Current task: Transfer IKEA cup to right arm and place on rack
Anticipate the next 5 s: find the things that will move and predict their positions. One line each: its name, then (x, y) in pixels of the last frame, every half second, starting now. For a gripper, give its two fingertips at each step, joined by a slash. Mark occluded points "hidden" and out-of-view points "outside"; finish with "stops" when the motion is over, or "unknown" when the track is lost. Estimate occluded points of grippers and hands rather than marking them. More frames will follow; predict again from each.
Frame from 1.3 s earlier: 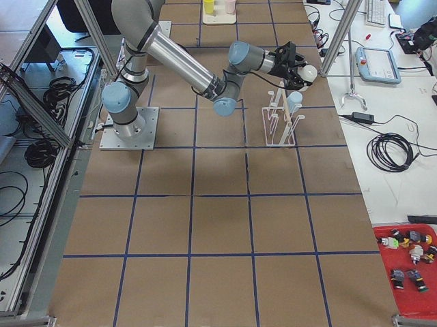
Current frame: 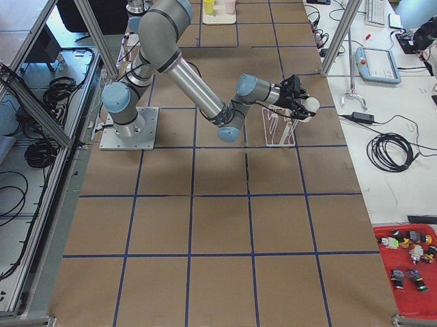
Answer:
white cup: (309, 107) (306, 110) (302, 116) (298, 123) stops
robot's right gripper: (315, 100)/(316, 113) (311, 106)/(312, 119) (310, 102)/(310, 120) (312, 94)/(313, 112) (307, 79)/(308, 98) (288, 70)/(288, 88) (264, 63)/(263, 79) (242, 57)/(240, 73) (233, 47)/(232, 62) stops

